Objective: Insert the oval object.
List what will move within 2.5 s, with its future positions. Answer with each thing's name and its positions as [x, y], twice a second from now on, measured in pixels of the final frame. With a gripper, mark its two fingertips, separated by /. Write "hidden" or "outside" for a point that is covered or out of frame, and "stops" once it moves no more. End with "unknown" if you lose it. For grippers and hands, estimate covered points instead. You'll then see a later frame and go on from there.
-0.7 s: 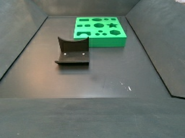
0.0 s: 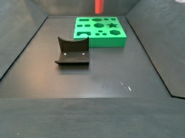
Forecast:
red oval peg: [99, 5] [99, 7] [99, 8] [99, 9] [97, 10] [99, 11]
robot gripper: outside outside outside outside [98, 1]/[97, 0] [101, 4]/[100, 2]

